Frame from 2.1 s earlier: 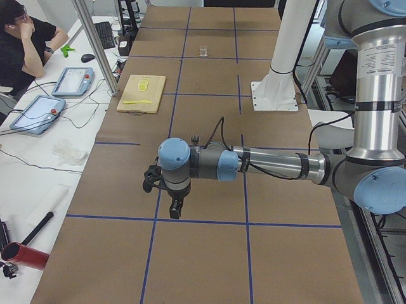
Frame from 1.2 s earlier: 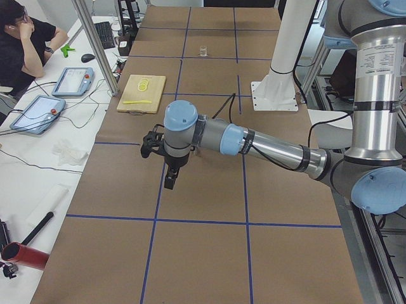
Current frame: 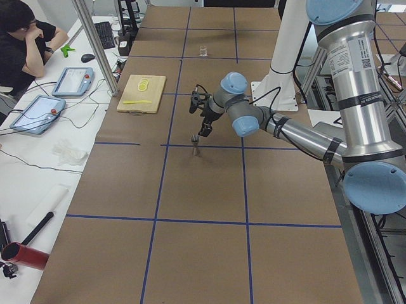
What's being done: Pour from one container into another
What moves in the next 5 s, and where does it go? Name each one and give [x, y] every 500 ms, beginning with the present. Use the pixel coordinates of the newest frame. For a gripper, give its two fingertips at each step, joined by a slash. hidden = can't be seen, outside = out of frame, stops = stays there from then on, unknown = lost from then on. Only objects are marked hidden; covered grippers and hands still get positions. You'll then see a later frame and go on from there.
steel jigger: [195, 145] [195, 145] [195, 145] [195, 145] [195, 145] [195, 145] [195, 145] [195, 143] [194, 141] [194, 129] [192, 123]
robot's left gripper: [200, 134]/[202, 117] [208, 138]/[207, 122] [211, 144]/[209, 130] [205, 146]/[202, 133] [198, 149]/[196, 137] [195, 151]/[193, 140] [193, 151]/[192, 144] [192, 150]/[192, 146] [192, 144]/[191, 141] [192, 133]/[191, 130] [190, 123]/[190, 120]
robot's right gripper: [195, 3]/outside [198, 6]/[200, 2] [202, 11]/[204, 6] [205, 17]/[207, 12] [214, 18]/[215, 13] [216, 20]/[218, 15] [217, 21]/[219, 16] [217, 21]/[219, 16] [217, 22]/[219, 17] [218, 29]/[220, 24] [219, 37]/[220, 30]

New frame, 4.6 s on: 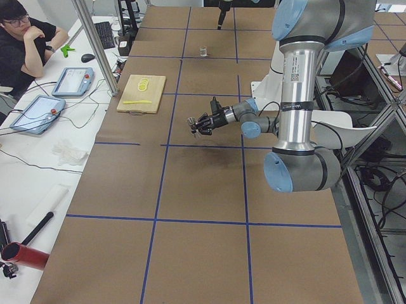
steel jigger: [193, 127] [192, 122] [191, 117] [190, 115] [190, 117] [190, 119] stops
robot's left gripper: [192, 131]/[191, 128] [190, 122]/[190, 119] [188, 119]/[188, 116] [188, 118]/[188, 115] [188, 120]/[188, 118] [188, 123]/[188, 120] stops
robot's right gripper: [218, 30]/[220, 24] [219, 37]/[220, 31] [214, 39]/[214, 33] [210, 42]/[210, 35] [208, 47]/[207, 40] [207, 51]/[206, 43] [206, 54]/[205, 46] [204, 53]/[203, 45] [202, 56]/[201, 48] stops

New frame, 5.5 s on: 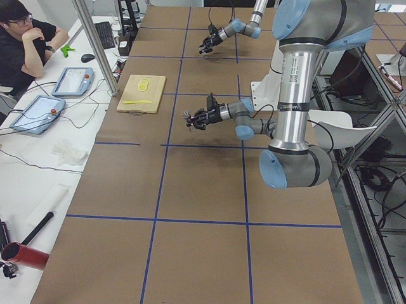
steel jigger: [189, 121] [190, 115] [193, 107] [197, 95] [202, 82] [205, 73] stops
robot's left gripper: [187, 125]/[187, 122] [189, 120]/[189, 118] [190, 97]/[191, 95] [197, 82]/[198, 80] [203, 77]/[205, 75] [203, 76]/[205, 74] stops
robot's right gripper: [199, 53]/[198, 49] [197, 49]/[196, 45] [196, 48]/[194, 45] [194, 52]/[191, 48] [194, 54]/[190, 50] [192, 51]/[188, 47] [195, 54]/[191, 49] [196, 57]/[192, 51] [196, 58]/[191, 52] stops

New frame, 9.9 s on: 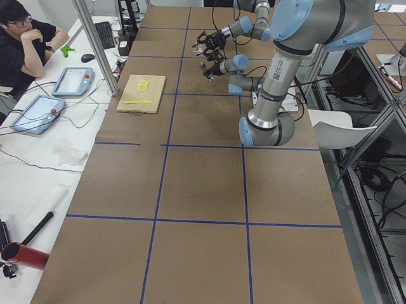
steel jigger: [207, 71] [207, 71] [207, 71] [207, 71] [206, 72] [201, 76] [196, 80] [191, 91] [187, 104] [186, 117] [187, 127]
small clear glass cup: [199, 49] [198, 49] [198, 47] [198, 46] [198, 44] [196, 40] [194, 37] [193, 35] [193, 33] [193, 35] [194, 38]
robot's left gripper: [204, 74]/[206, 73] [204, 74]/[206, 73] [204, 74]/[206, 72] [204, 74]/[206, 72] [204, 74]/[206, 72] [204, 73]/[206, 71] [197, 80]/[198, 77] [188, 95]/[188, 92] [183, 107]/[184, 104] [182, 122]/[182, 118] [182, 129]/[182, 126]
robot's right gripper: [195, 55]/[192, 47] [195, 55]/[191, 47] [195, 55]/[192, 47] [195, 53]/[192, 45] [194, 46]/[192, 40] [192, 38]/[191, 33] [189, 37]/[189, 33] [190, 34]/[191, 31] [189, 32]/[190, 30] [188, 35]/[190, 32] [190, 39]/[191, 36]

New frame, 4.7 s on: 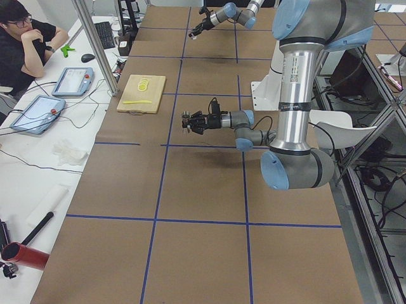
steel jigger: [187, 122] [187, 129] [187, 137] [188, 139] [190, 141] [191, 142] [191, 142] stops
small clear glass cup: [193, 36] [195, 39] [197, 41] [198, 42] [198, 43] [199, 43] [199, 44] [199, 44] [199, 44] stops
robot's left gripper: [182, 126]/[182, 123] [182, 132]/[182, 129] [182, 140]/[182, 136] [183, 144]/[183, 141] [186, 145]/[186, 142] [188, 145]/[188, 142] [189, 145]/[189, 142] [189, 146]/[189, 142] [190, 147]/[190, 141] [193, 148]/[193, 136] [196, 149]/[197, 136]
robot's right gripper: [188, 36]/[190, 33] [191, 40]/[192, 37] [193, 42]/[194, 39] [194, 43]/[195, 40] [194, 43]/[195, 40] stops

